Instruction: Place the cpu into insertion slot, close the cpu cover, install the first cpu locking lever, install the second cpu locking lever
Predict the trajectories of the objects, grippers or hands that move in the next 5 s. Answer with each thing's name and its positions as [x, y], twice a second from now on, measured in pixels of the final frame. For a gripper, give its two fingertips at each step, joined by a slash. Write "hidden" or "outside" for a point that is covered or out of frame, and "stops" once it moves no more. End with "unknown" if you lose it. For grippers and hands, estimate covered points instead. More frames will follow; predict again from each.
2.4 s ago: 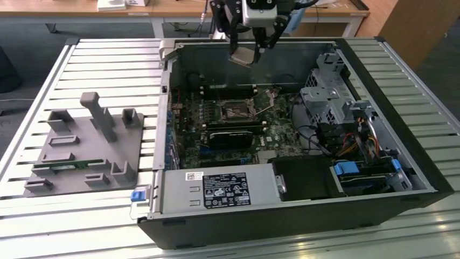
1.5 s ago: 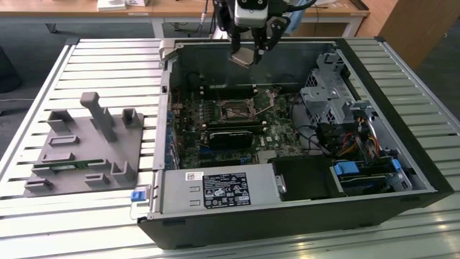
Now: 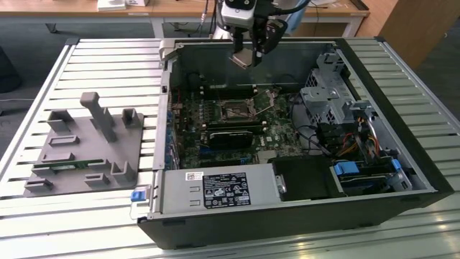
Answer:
silver cpu chip: [244, 58] [244, 59] [244, 60] [244, 61] [244, 62] [244, 63] [244, 64] [244, 66] [244, 69] stops
gripper: [254, 69]/[238, 58] [254, 70]/[239, 59] [254, 70]/[240, 59] [253, 72]/[240, 60] [253, 73]/[241, 61] [252, 75]/[242, 62] [251, 76]/[243, 63] [251, 79]/[244, 65] [250, 82]/[245, 68] stops

